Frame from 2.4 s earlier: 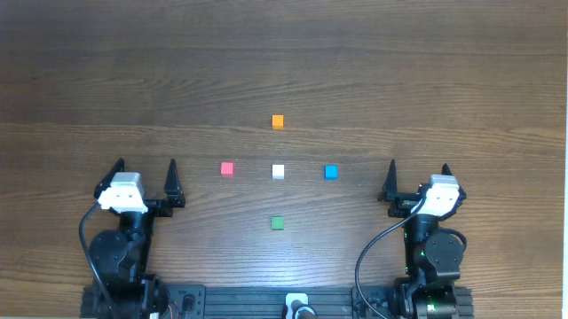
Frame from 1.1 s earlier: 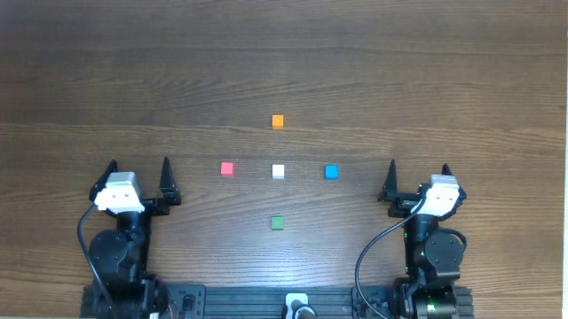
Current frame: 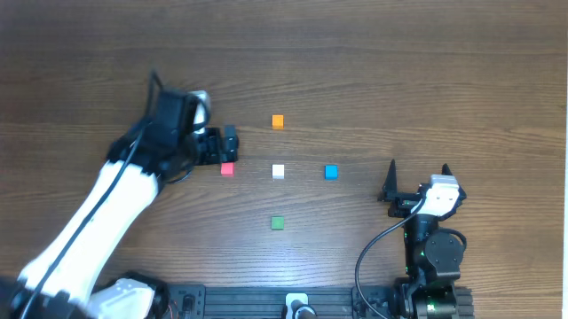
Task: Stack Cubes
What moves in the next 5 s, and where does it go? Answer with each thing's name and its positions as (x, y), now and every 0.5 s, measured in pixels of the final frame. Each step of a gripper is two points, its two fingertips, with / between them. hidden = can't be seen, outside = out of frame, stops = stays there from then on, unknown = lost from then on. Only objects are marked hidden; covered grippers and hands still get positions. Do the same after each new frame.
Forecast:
robot's left gripper: (199, 144)/(240, 140) (215, 166)/(253, 160) (213, 169)/(248, 165) (223, 167)/(241, 166) (228, 166)/(236, 166) (256, 147)/(264, 146) (275, 162)/(283, 161) stops

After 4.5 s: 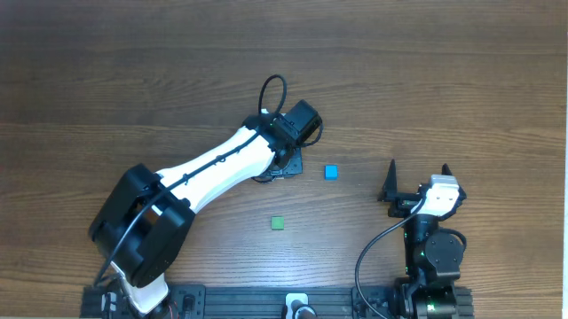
robot's left gripper: (277, 164)/(285, 164) (277, 165)/(285, 164) (273, 164)/(291, 163) (274, 164)/(291, 163) (275, 165)/(292, 164) (275, 166)/(292, 164) (269, 165)/(300, 163) (265, 107)/(305, 101) (264, 115)/(293, 112) (271, 116)/(289, 114) (277, 118)/(286, 117)

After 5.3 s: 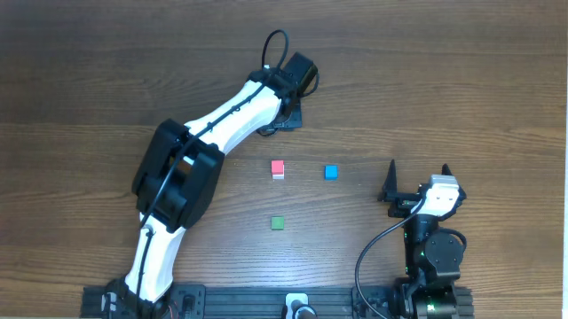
robot's left gripper: (276, 120)/(284, 119) (284, 120)/(293, 120) (278, 157)/(287, 156) stops

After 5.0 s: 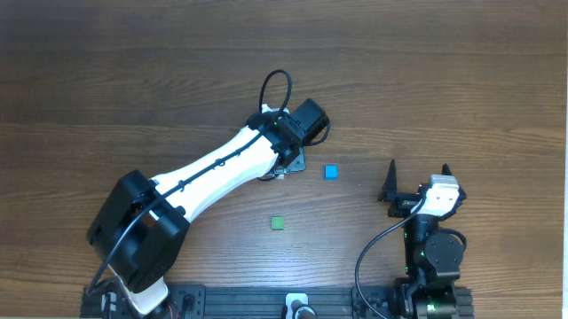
robot's left gripper: (276, 159)/(286, 158) (273, 160)/(288, 158) (246, 128)/(287, 116) (127, 92)/(169, 70) (119, 158)/(165, 150) (128, 158)/(175, 157) (133, 161)/(179, 160) stops
robot's right gripper: (397, 161)/(446, 165) (397, 161)/(446, 165) (397, 161)/(446, 165) (397, 161)/(446, 165) (397, 161)/(446, 165) (397, 161)/(446, 165) (397, 161)/(446, 165) (397, 161)/(446, 165) (389, 163)/(437, 163) (371, 159)/(417, 154) (301, 194)/(342, 184)

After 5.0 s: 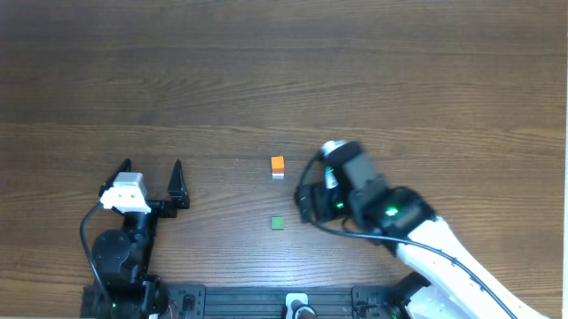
robot's right gripper: (301, 194)/(342, 184) (270, 226)/(312, 220) (265, 223)/(306, 224) (262, 223)/(302, 224) (265, 225)/(297, 225) (268, 226)/(292, 225) (270, 226)/(289, 225) (274, 226)/(285, 225) (280, 222)/(282, 222) (268, 178)/(272, 177) (283, 154)/(288, 154)

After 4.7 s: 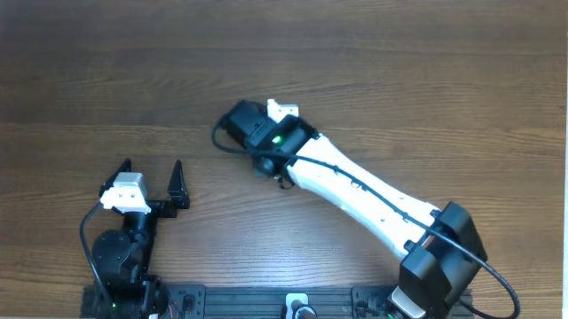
robot's right gripper: (281, 159)/(286, 159) (280, 157)/(285, 156) (276, 162)/(281, 161) (276, 161)/(281, 161) (276, 159)/(281, 159) (276, 160)/(282, 160) (277, 161)/(282, 160) (277, 161)/(282, 161) (273, 162)/(287, 161) (258, 154)/(301, 151) (316, 117)/(362, 121)

